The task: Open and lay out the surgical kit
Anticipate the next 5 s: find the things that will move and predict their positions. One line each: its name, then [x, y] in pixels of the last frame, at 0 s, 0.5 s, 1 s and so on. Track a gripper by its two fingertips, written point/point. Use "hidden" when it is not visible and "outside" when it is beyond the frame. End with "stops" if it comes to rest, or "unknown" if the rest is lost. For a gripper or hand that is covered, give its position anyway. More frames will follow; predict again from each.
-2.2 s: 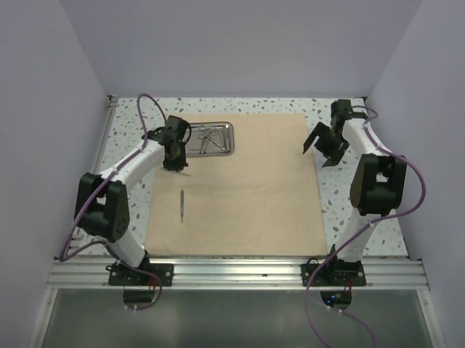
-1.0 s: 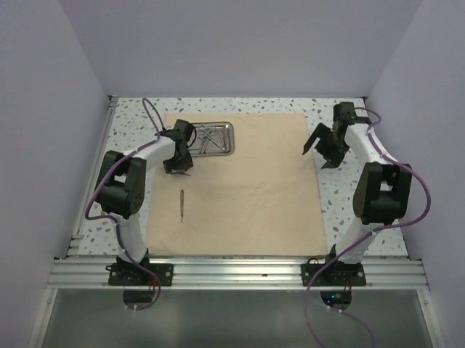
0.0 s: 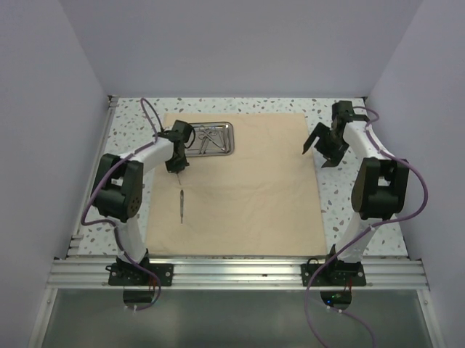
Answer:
steel tweezers: [178, 173] [178, 186] [178, 202] [177, 210] stops
robot's left gripper: [176, 171]/[176, 171] [174, 171]/[174, 171] [176, 202]/[176, 202] [167, 206]/[185, 205] [166, 146]/[181, 145] [179, 134]/[191, 133] [179, 129]/[190, 129] [181, 129]/[187, 128] [182, 132]/[183, 132] [182, 132]/[182, 132] [182, 124]/[182, 124]

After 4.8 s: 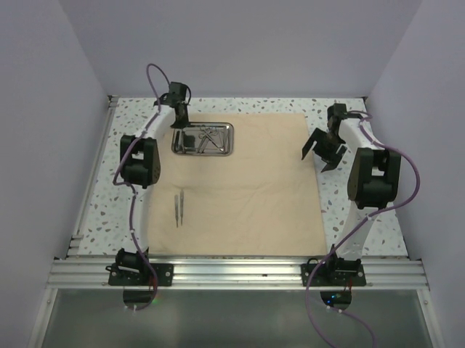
flat steel scalpel handle: [182, 140] [182, 139] [182, 139] [182, 139] [181, 139] [181, 139] [184, 133] [182, 140] [179, 175] [177, 209] [175, 216]
robot's left gripper: [182, 127]/[182, 127] [178, 121]/[178, 121] [175, 126]/[177, 126] [180, 133]/[186, 133] [182, 129]/[185, 129] [182, 130]/[182, 130] [186, 123]/[186, 123] [178, 132]/[178, 132] [185, 185]/[185, 185] [175, 195]/[182, 194] [188, 141]/[200, 140]
robot's right gripper: [304, 159]/[322, 171] [304, 159]/[322, 171] [303, 159]/[321, 171] [304, 161]/[322, 172] [305, 152]/[323, 164] [303, 154]/[321, 166] [303, 154]/[320, 166] [302, 158]/[319, 170] [301, 163]/[318, 176] [300, 172]/[317, 184] [300, 169]/[317, 182]

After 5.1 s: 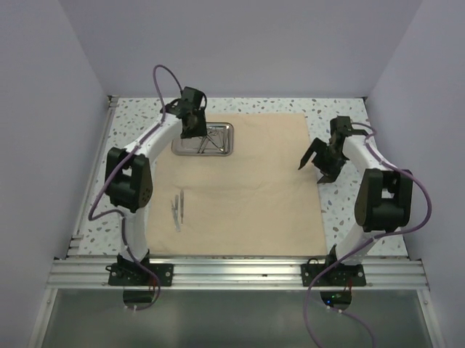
steel surgical scissors: [211, 138] [211, 138] [211, 138] [213, 139] [213, 140] [211, 140] [209, 150] [216, 187] [222, 211] [225, 215] [225, 215]
robot's left gripper: [192, 137]/[203, 135] [200, 137]/[210, 136] [205, 137]/[213, 136] [209, 140]/[217, 140] [211, 140]/[213, 140] [211, 140]/[213, 140] [203, 137]/[204, 137] [211, 195]/[212, 195] [219, 211]/[232, 210] [203, 154]/[218, 152] [200, 136]/[212, 138]
robot's right gripper: [300, 169]/[318, 182] [301, 168]/[318, 181] [300, 170]/[318, 183] [300, 170]/[317, 183] [300, 170]/[317, 183] [300, 169]/[317, 182] [302, 167]/[320, 180] [300, 175]/[319, 189] [297, 184]/[317, 197] [303, 182]/[324, 196] [308, 178]/[330, 191]

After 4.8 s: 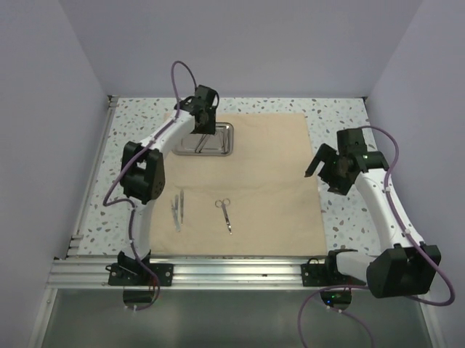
ring-handled steel forceps: [204, 139] [203, 139] [201, 140] [199, 138] [192, 136] [211, 184] [219, 217] [218, 225] stops
robot's left gripper: [197, 132]/[210, 133] [197, 137]/[208, 138] [204, 136]/[204, 136] [200, 136]/[200, 136] [194, 133]/[194, 133] [214, 182]/[214, 182] [213, 218]/[227, 218] [202, 158]/[224, 155] [187, 135]/[205, 135] [188, 151]/[201, 152] [195, 150]/[202, 150]
robot's right gripper: [307, 175]/[328, 189] [308, 177]/[329, 189] [306, 177]/[328, 190] [305, 176]/[327, 188] [305, 180]/[327, 191] [300, 185]/[322, 197] [296, 188]/[317, 200] [297, 189]/[319, 200] [307, 180]/[330, 192] stops

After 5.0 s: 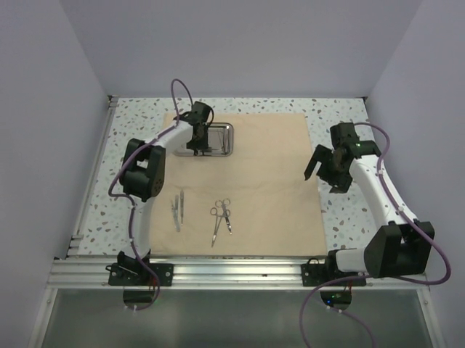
slim ring-handled steel clamp: [199, 141] [196, 143] [194, 144] [192, 142] [208, 179] [218, 212] [219, 218] stops
rectangular steel tray: [203, 139] [203, 138] [203, 137] [203, 137] [203, 137] [203, 137] [203, 137] [203, 137] [203, 137] [206, 137] [214, 138]
thin steel tweezers: [226, 139] [226, 139] [226, 139] [226, 139] [226, 139] [226, 139] [226, 139] [226, 139] [226, 139] [229, 139] [236, 135]
thin steel probe: [223, 139] [223, 139] [223, 139] [223, 139] [223, 139] [223, 139] [223, 139] [223, 139] [223, 139] [227, 139] [233, 136]
robot's left gripper: [195, 149]/[202, 150] [193, 148]/[195, 148] [194, 147]/[194, 147] [191, 140]/[191, 140] [212, 172]/[212, 172] [219, 221]/[220, 221] [207, 191]/[229, 189] [174, 141]/[191, 137] [170, 134]/[183, 131] [177, 135]/[187, 134] [184, 144]/[195, 143]
robot's right gripper: [307, 179]/[330, 190] [307, 176]/[329, 187] [306, 175]/[328, 187] [307, 174]/[330, 186] [303, 173]/[325, 185] [296, 174]/[318, 185] [286, 140]/[306, 153] [259, 125]/[279, 134] [253, 127]/[274, 135] [247, 128]/[266, 135] [225, 131]/[244, 138]

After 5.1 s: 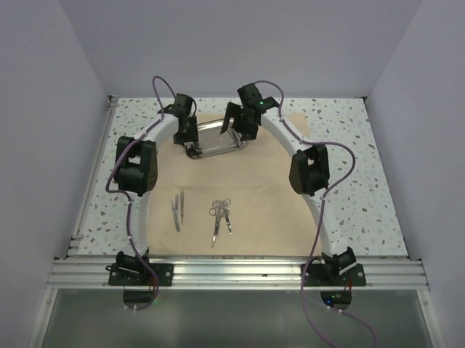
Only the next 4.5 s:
thin steel tweezers: [237, 135] [237, 134] [235, 135] [235, 135] [235, 135] [232, 137] [234, 133] [257, 156] [270, 186] [276, 205]
thin steel probe: [234, 136] [234, 135] [232, 136] [232, 136] [231, 136] [221, 137] [216, 139] stops
robot's left gripper: [185, 144]/[195, 143] [181, 146]/[191, 145] [175, 136]/[184, 134] [177, 140]/[187, 138] [177, 140]/[187, 139] [174, 151]/[184, 150] [175, 154]/[185, 152] [177, 153]/[188, 152] [191, 135]/[202, 134] [200, 129]/[212, 128]
robot's right gripper: [223, 133]/[241, 139] [226, 134]/[245, 138] [224, 129]/[243, 133] [224, 131]/[242, 134] [225, 136]/[240, 138] [228, 142]/[230, 142] [233, 136]/[233, 136] [253, 154]/[253, 154] [281, 206]/[281, 206] [278, 218]/[278, 218]

